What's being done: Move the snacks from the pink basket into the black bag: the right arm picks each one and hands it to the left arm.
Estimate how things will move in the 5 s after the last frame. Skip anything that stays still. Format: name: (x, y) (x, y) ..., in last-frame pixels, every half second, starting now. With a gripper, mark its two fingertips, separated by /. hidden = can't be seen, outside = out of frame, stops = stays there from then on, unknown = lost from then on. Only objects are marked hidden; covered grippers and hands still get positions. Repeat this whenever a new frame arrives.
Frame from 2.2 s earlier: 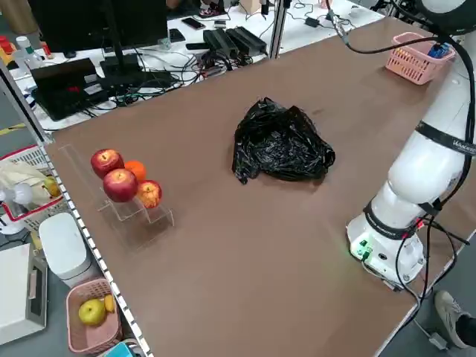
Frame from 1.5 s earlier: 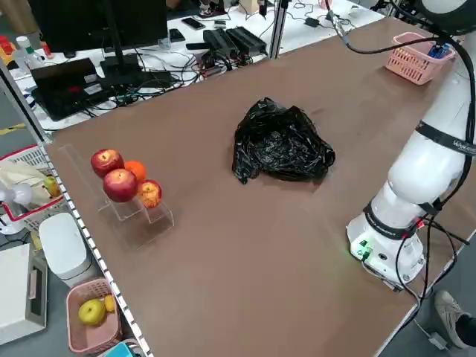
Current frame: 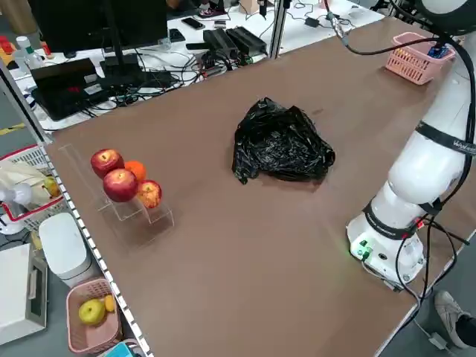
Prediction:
blue Oreo cookie box: (437, 54) (437, 53) (437, 49) (437, 42) (437, 28) hidden hidden (405, 22) (391, 19) (376, 16) (373, 16)
left gripper: (263, 16)/(261, 13) (263, 16)/(261, 13) (263, 16)/(261, 13) (263, 16)/(261, 13) (263, 16)/(261, 13) (275, 22)/(273, 17) (303, 26)/(298, 19) (331, 30)/(324, 20) (345, 25)/(338, 16) (360, 20)/(353, 13) (368, 22)/(361, 13)
right gripper: (434, 51)/(442, 55) (434, 50)/(442, 54) (433, 46)/(442, 50) (433, 38)/(442, 42) (433, 25)/(442, 28) (428, 13)/(437, 16) (418, 15)/(426, 19) (408, 17)/(416, 22) (395, 12)/(403, 17) (382, 7)/(390, 13) (379, 7)/(387, 13)

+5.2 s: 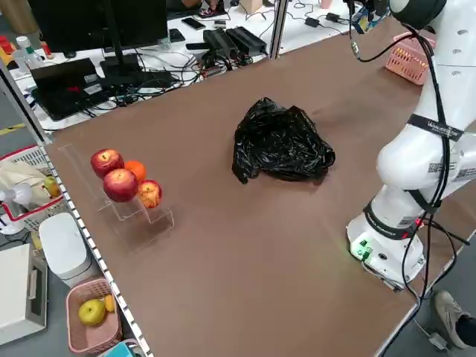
blue Oreo cookie box: (371, 16) (371, 16) (370, 16) (370, 16) (351, 31) (333, 45) (315, 70) (297, 103) (289, 120) (284, 132) (280, 139)
left gripper: (371, 22)/(364, 13) (371, 22)/(364, 13) (371, 21)/(365, 14) (370, 21)/(366, 14) (348, 38)/(344, 30) (325, 54)/(323, 45) (305, 81)/(303, 71) (287, 113)/(285, 103) (280, 129)/(278, 118) (277, 141)/(275, 129) (280, 104)/(278, 93)
right gripper: (378, 7)/(385, 13) (377, 7)/(387, 13) (376, 7)/(388, 14) (376, 7)/(389, 14) (381, 9)/(394, 16) (386, 10)/(399, 17) (390, 16)/(403, 22) (395, 25)/(406, 28) (402, 25)/(414, 29) (410, 24)/(422, 28) (418, 32)/(432, 36)

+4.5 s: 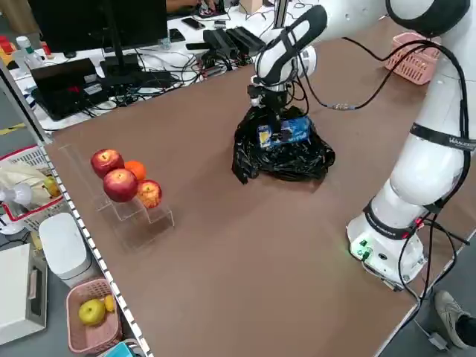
blue Oreo cookie box: (284, 132) (280, 139) (277, 144) stops
left gripper: (277, 141)/(275, 129) (280, 104)/(278, 93) (282, 75)/(280, 64) outside outside outside outside outside outside outside outside
right gripper: (410, 24)/(422, 28) (418, 32)/(432, 36) (425, 39)/(439, 44) (425, 47)/(439, 52) (424, 52)/(439, 57) stops

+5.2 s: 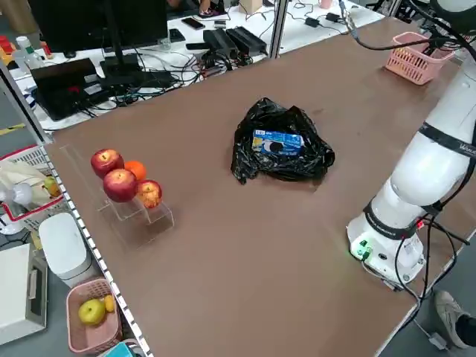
yellow chip bag: (416, 62) (416, 62) (417, 62) (418, 61) (419, 60) (419, 58) (420, 57) (421, 53) (423, 48) (422, 40) (419, 28)
right gripper: (425, 54)/(438, 59) (424, 54)/(435, 58) (423, 54)/(432, 57) (424, 54)/(430, 57) (424, 54)/(429, 56) (424, 53)/(429, 55) (425, 53)/(429, 55) (427, 50)/(430, 51) (429, 45)/(432, 46) (429, 37)/(432, 39) (426, 26)/(430, 27)

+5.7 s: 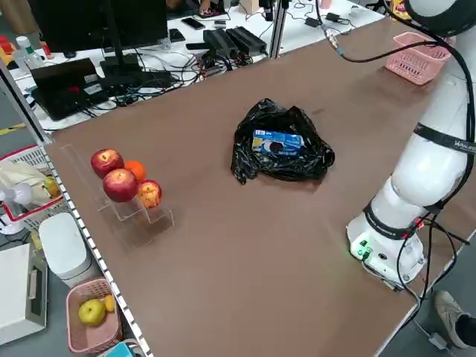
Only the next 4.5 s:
yellow chip bag: (414, 12) (398, 7) (382, 2) (380, 2) (380, 5) (379, 6) (379, 8) (376, 10) (371, 12) (368, 13)
left gripper: (270, 22)/(267, 16) (296, 18)/(292, 10) (323, 13)/(317, 5) (346, 12)/(340, 3) (357, 11)/(350, 2) (358, 10)/(352, 1) (363, 11)/(357, 2) (368, 12)/(362, 5) (364, 12)/(361, 8) (362, 13)/(360, 10)
right gripper: (422, 10)/(425, 11) (411, 6)/(415, 8) (401, 3)/(404, 4) (402, 5)/(405, 6) (404, 7)/(407, 9) (404, 9)/(408, 10) (405, 10)/(409, 11) (404, 10)/(408, 14) (401, 9)/(407, 18) (399, 9)/(406, 20)

